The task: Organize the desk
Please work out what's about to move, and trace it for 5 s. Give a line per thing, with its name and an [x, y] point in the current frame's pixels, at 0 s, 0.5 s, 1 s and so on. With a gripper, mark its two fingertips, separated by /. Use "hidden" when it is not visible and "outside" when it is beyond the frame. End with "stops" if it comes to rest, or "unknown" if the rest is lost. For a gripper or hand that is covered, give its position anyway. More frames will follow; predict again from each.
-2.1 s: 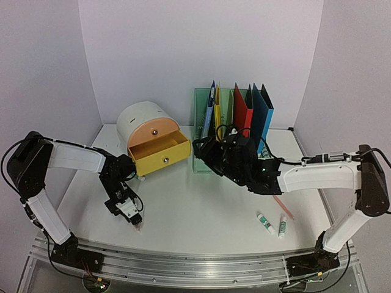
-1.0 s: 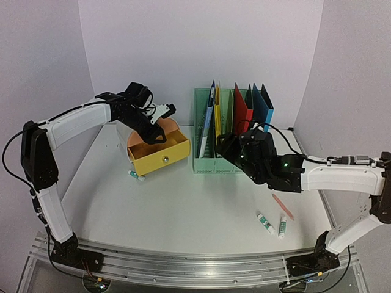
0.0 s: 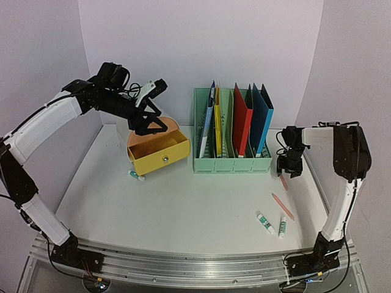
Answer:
pink pen: [282, 178] [273, 169] [215, 115] [170, 107] [168, 92] [169, 92] [163, 127] hidden hidden hidden hidden
pink pen: [283, 206] [283, 206] [283, 206] [283, 206] [283, 206] [283, 206] [283, 206] [283, 206] [283, 206] [283, 206] [271, 150]
robot's left gripper: [160, 115]/[166, 129] [160, 113]/[165, 128] [160, 100]/[159, 115] [167, 101]/[165, 108] [166, 99]/[167, 105] [166, 103]/[166, 104] [157, 134]/[158, 135] [148, 141]/[154, 153] [151, 131]/[157, 145] [153, 127]/[158, 142] [154, 127]/[159, 142]
robot's right gripper: [280, 175]/[291, 177] [288, 174]/[289, 174] [247, 69]/[249, 69] [166, 108]/[167, 108] [167, 90]/[169, 90] [168, 89]/[171, 89] [224, 89]/[249, 99] [277, 116]/[301, 126] [279, 183]/[294, 183] [275, 206]/[288, 206] [292, 191]/[294, 191]

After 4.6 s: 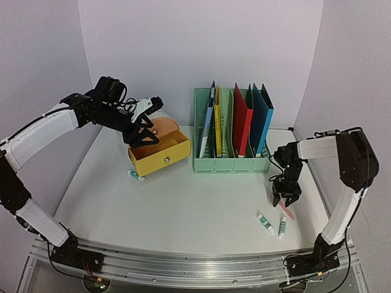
pink pen: [283, 206] [268, 136] [252, 66] [169, 95] [160, 111] [158, 123] hidden hidden hidden hidden hidden
green and white glue stick: [282, 227] [278, 229] [273, 232] stops
green and white glue stick: [266, 223] [263, 225] [260, 227] [256, 229] [252, 230] [249, 232] [252, 230] [255, 229] [252, 231] stops
robot's left gripper: [153, 127]/[158, 142] [154, 127]/[159, 142] [160, 105]/[161, 125] [164, 98]/[162, 111] [166, 104]/[165, 105] [151, 133]/[153, 136] [146, 144]/[151, 152] [155, 140]/[157, 147] [159, 166]/[160, 173] [157, 157]/[159, 164] [160, 153]/[163, 162]
robot's right gripper: [275, 205]/[286, 205] [295, 182]/[297, 182] [278, 64]/[280, 65] [164, 99]/[166, 99] [166, 80]/[168, 80] [195, 86]/[219, 92] [203, 81]/[227, 87] [200, 83]/[223, 88] [193, 91]/[217, 96] stops

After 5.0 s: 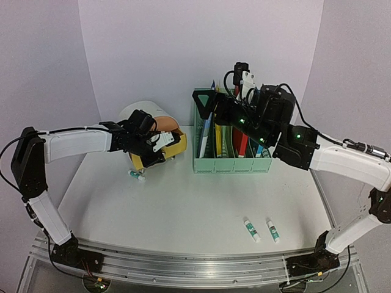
green and white glue stick: [137, 176] [137, 176] [137, 176] [137, 176] [137, 176] [137, 176] [137, 179] [137, 186] [133, 192] [128, 192] [127, 193]
robot's left gripper: [159, 153]/[163, 161] [152, 145]/[157, 154] [149, 147]/[154, 156] [140, 168]/[136, 185] [128, 172]/[123, 191] [133, 166]/[129, 183] [133, 170]/[130, 180] [133, 183]/[133, 185] [127, 189]/[126, 191] [121, 190]/[120, 193] [121, 191]/[120, 194]
robot's right gripper: [195, 93]/[219, 98] [196, 94]/[220, 98] [196, 94]/[220, 98] [177, 112]/[200, 114] [175, 115]/[198, 117] [175, 115]/[198, 116] [173, 110]/[198, 110] [166, 120]/[187, 124] [156, 164]/[163, 170] [161, 163]/[164, 172] [163, 157]/[164, 168]

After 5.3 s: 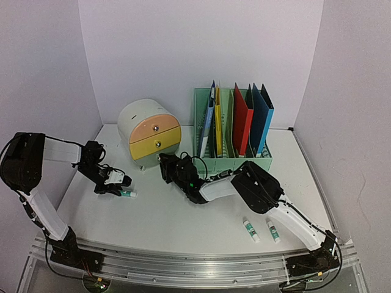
green and white glue stick: [126, 193] [127, 190] [128, 185] [138, 171] [145, 156] [147, 149] [152, 148] [156, 151] [156, 159] [157, 167] [159, 167]
grey-green drawer: [158, 156] [159, 157] [161, 159] [161, 163] [161, 165] [160, 165] stops
robot's left gripper: [121, 190]/[120, 193] [121, 190]/[120, 193] [122, 183]/[121, 186] [128, 166]/[128, 168] [140, 154]/[140, 156] [138, 151]/[139, 153] [145, 150]/[146, 153] [148, 161]/[149, 164] [146, 160]/[149, 169] [147, 151]/[150, 162] [148, 143]/[145, 169]
robot's right gripper: [162, 155]/[162, 163] [162, 156]/[162, 160] [166, 162]/[166, 166] [167, 168]/[167, 173] [167, 168]/[167, 173] [167, 171]/[167, 175] [161, 175]/[161, 186] [160, 177]/[162, 190] [158, 175]/[162, 188] [156, 167]/[167, 174] [250, 220]/[275, 216]

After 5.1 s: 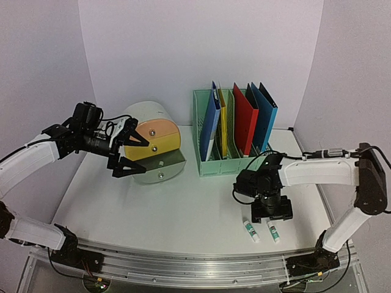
green and white glue stick: [273, 231] [274, 228] [278, 218] [228, 179] [173, 138] [148, 128] [147, 147] [154, 163] [163, 168] stops
green and white glue stick: [251, 231] [251, 231] [251, 231] [251, 231] [251, 231] [251, 231] [251, 231] [251, 231] [249, 229] [243, 225] [171, 134]
robot's left gripper: [148, 144]/[145, 169] [148, 146]/[145, 172] [147, 145]/[145, 169] [148, 135]/[145, 148] [152, 134]/[147, 140] [151, 134]/[151, 135] [141, 154]/[142, 157] [138, 157]/[141, 168] [146, 153]/[149, 167] [149, 141]/[149, 159] [152, 145]/[148, 158]
robot's right gripper: [261, 221]/[283, 219] [266, 230]/[280, 232] [279, 219]/[281, 219] [199, 126]/[203, 127] [147, 124]/[152, 124] [142, 119]/[156, 120] [210, 147]/[238, 152] [228, 202]/[255, 199] [241, 227]/[260, 223] [241, 225]/[244, 224] [169, 131]/[173, 131]

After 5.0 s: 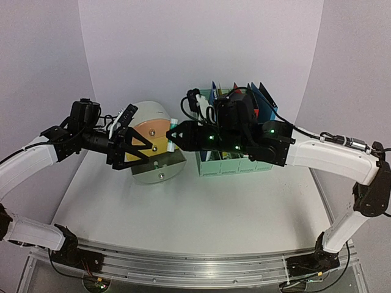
green and white glue stick: [172, 135] [155, 124] [154, 124] [154, 144] [154, 165] [152, 164] [152, 164] [151, 162] hidden hidden hidden
grey-green drawer: [158, 167] [158, 167] [158, 167] [158, 167] [158, 167] [158, 167] [158, 167] [157, 165] [155, 162] stops
robot's left gripper: [152, 146]/[148, 160] [156, 133]/[153, 139] [156, 133]/[156, 133] [148, 153]/[149, 155] [143, 159]/[147, 169] [146, 94]/[153, 107] [142, 100]/[152, 108] stops
robot's right gripper: [170, 134]/[174, 135] [152, 123]/[156, 123] [148, 121]/[158, 121] [191, 119]/[214, 126] [190, 130]/[210, 136] [174, 174]/[182, 176] [165, 184]/[174, 187] [158, 174]/[165, 176] [153, 163]/[160, 166] [152, 160]/[159, 163] [146, 150]/[164, 157]

